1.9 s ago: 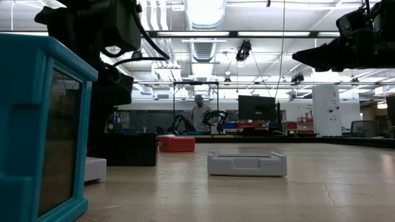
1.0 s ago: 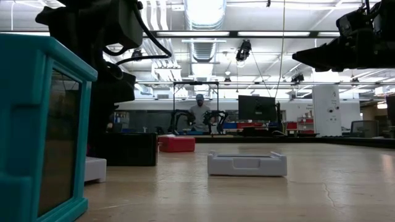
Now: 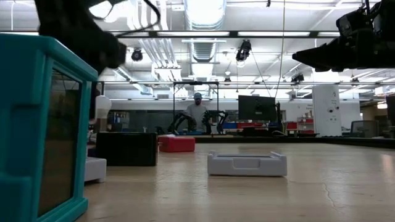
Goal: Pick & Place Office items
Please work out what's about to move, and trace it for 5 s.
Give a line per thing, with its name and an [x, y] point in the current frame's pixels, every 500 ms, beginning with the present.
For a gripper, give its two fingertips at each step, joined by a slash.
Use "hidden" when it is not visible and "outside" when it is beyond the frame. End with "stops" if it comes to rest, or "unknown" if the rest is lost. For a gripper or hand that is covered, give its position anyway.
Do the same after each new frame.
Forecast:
robot's left gripper: [84, 121]/[90, 118] [42, 72]/[45, 61] outside outside outside outside outside outside outside outside outside

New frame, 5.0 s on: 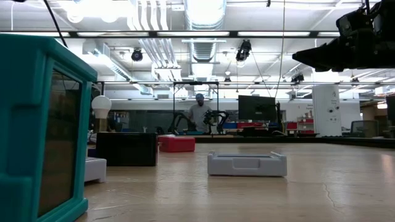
small pink and white pack: hidden hidden hidden hidden hidden hidden hidden hidden hidden [118, 112] [106, 92]
robot's left gripper: outside [67, 64]/[61, 51] [109, 82]/[106, 77] [126, 113]/[123, 114] [132, 131]/[129, 136] [133, 136]/[130, 141] [134, 143]/[132, 147] [133, 145]/[131, 148] [132, 145]/[131, 147] [127, 118]/[126, 118] [110, 91]/[109, 85]

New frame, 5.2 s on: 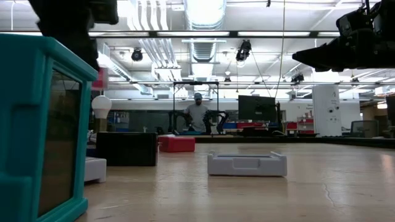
robot's left gripper: [98, 79]/[96, 71] [13, 68]/[5, 55] outside outside outside outside outside outside outside outside outside

